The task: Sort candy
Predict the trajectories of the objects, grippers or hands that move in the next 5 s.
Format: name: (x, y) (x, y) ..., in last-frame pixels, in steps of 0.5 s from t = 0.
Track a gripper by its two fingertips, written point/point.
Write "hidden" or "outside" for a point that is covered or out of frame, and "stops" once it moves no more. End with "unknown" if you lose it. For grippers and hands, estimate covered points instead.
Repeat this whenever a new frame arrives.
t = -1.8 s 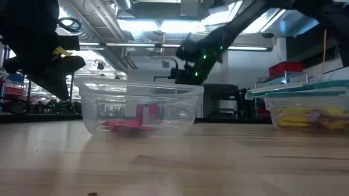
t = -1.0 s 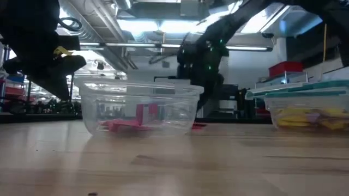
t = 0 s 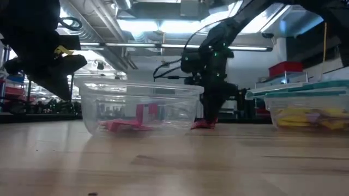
red candy packet: (125, 125) (124, 124) (123, 124) (123, 126) (124, 127) (124, 127) (120, 127) stops
red candy packet: (147, 115) (147, 116) (147, 117) (148, 119) (149, 120) (150, 121) (146, 124) stops
red candy packet: (204, 124) (177, 117) (155, 112) (156, 116) (157, 118) (158, 119) (155, 124) stops
red candy packet: (196, 127) (196, 127) (196, 127) (196, 127) (196, 127) (196, 127) (196, 127) (196, 127) (196, 127) (198, 126) (196, 83)
left gripper: (67, 101)/(71, 99) (69, 100)/(72, 97) (70, 99)/(74, 96) (72, 99)/(75, 96) stops
right gripper: (206, 124)/(211, 125) (173, 97)/(179, 99) (145, 76)/(153, 79) (140, 93)/(148, 95) (137, 99)/(143, 101) (135, 81)/(142, 83) (142, 81)/(148, 82) (179, 87)/(185, 88) (191, 125)/(204, 126) (198, 126)/(203, 127) (193, 82)/(197, 83)

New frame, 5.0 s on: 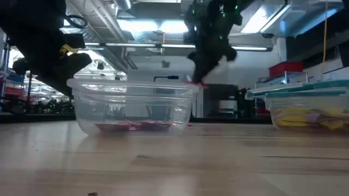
red candy packet: (196, 83) (152, 68) (153, 122) (156, 123) (158, 125) stops
red candy packet: (180, 125) (180, 125) (180, 125) (181, 125) (182, 125) (196, 126) (200, 126) (196, 113) (188, 80) (171, 82) (149, 106)
right gripper: (193, 82)/(197, 83) (156, 70)/(162, 73) (156, 77)/(168, 81) (171, 97)/(180, 99) (186, 116)/(192, 118) (205, 123)/(209, 124) (204, 122)/(210, 123) (197, 113)/(205, 114) (194, 82)/(200, 84) (182, 72)/(190, 74) (165, 76)/(177, 80)

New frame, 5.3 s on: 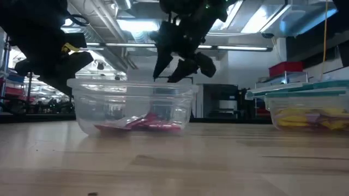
clear plastic container: (133, 107) (103, 105) (73, 102) (67, 102) (67, 102) (67, 102) (71, 102) (101, 104) (141, 106) stops
red candy packet: (118, 127) (81, 128) (44, 128) (37, 128) (37, 128) (37, 128) (42, 129) (74, 129) (117, 128) stops
red candy packet: (145, 126) (112, 126) (80, 127) (74, 127) (74, 127) (74, 127) (78, 127) (106, 127) (144, 127) stops
red candy packet: (153, 126) (124, 126) (96, 127) (90, 127) (90, 127) (90, 127) (94, 127) (121, 127) (158, 127) stops
red candy packet: (159, 125) (134, 126) (110, 127) (105, 127) (105, 127) (105, 127) (109, 127) (134, 128) (167, 128) stops
red candy packet: (136, 121) (102, 121) (68, 120) (61, 120) (61, 120) (61, 120) (65, 121) (95, 122) (136, 122) stops
red candy packet: hidden hidden (162, 122) (163, 123) (171, 126) (175, 126) (181, 121) (171, 92) (144, 72) (126, 109) (116, 124)
left gripper: (76, 99)/(80, 96) (61, 101)/(65, 99) (46, 104)/(51, 101) (43, 103)/(49, 101) (43, 79)/(51, 78) outside outside outside (72, 97)/(76, 94) (69, 100)/(73, 97) (58, 99)/(63, 96)
right gripper: (154, 79)/(169, 83) (151, 81)/(161, 84) (148, 83)/(154, 86) (160, 116)/(165, 118) (171, 113)/(175, 114) (177, 122)/(182, 124) (186, 119)/(192, 121) (180, 92)/(185, 93) (158, 56)/(162, 60) (157, 58)/(162, 65) (168, 82)/(173, 86)

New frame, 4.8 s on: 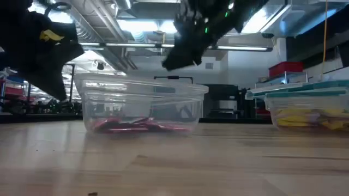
red candy packet: hidden hidden hidden hidden (189, 126) (188, 123) (188, 118) (171, 84) (155, 64) (151, 76) (148, 123)
left gripper: (62, 101)/(67, 99) (52, 96)/(57, 93) (53, 96)/(58, 93) (54, 96)/(59, 93) (55, 96)/(59, 94) (56, 97)/(61, 94) (58, 97)/(62, 95) (57, 97)/(61, 94) (53, 95)/(58, 92) stops
right gripper: (162, 65)/(168, 70) (176, 108)/(181, 110) (172, 122)/(177, 124) (177, 119)/(183, 121) (182, 116)/(190, 118) (186, 116)/(193, 117) (191, 116)/(197, 117) (180, 78)/(186, 80) (161, 59)/(166, 62) (159, 59)/(163, 61) (172, 56)/(176, 58)

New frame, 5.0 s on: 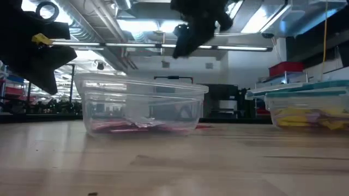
red candy packet: (195, 127) (196, 127) (196, 127) (201, 104) (203, 98) (214, 131) (214, 131) (212, 123) (194, 91) (157, 66) (155, 122)
left gripper: (53, 95)/(57, 92) (57, 93)/(62, 90) (57, 93)/(62, 90) (57, 93)/(62, 90) (57, 93)/(62, 90) (58, 93)/(62, 90) (61, 91)/(65, 88) stops
right gripper: (172, 56)/(176, 58) (188, 103)/(195, 104) (195, 126)/(203, 128) (197, 106)/(202, 107) (187, 70)/(191, 71) (188, 79)/(193, 80) (213, 123)/(220, 124) (217, 123)/(223, 124) (201, 90)/(206, 92) (167, 57)/(172, 61) (165, 69)/(171, 79)

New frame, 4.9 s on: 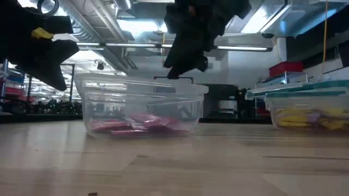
red candy packet: hidden hidden hidden hidden hidden hidden hidden hidden hidden (137, 45) (134, 61)
left gripper: (63, 91)/(67, 89) (64, 91)/(69, 88) (67, 76)/(72, 74) (70, 61)/(75, 59) (77, 61)/(84, 60) (91, 84)/(100, 83) (104, 107)/(116, 107) (111, 110)/(125, 109) (109, 83)/(124, 78) (108, 56)/(124, 48) (108, 59)/(123, 52)
right gripper: (164, 66)/(169, 78) (171, 80)/(177, 82) (174, 82)/(180, 83) (178, 84)/(184, 85) (180, 84)/(186, 85) (180, 81)/(184, 83) (179, 79)/(183, 81) (179, 74)/(182, 77) (179, 65)/(182, 68) (180, 56)/(182, 59) (181, 55)/(183, 58)

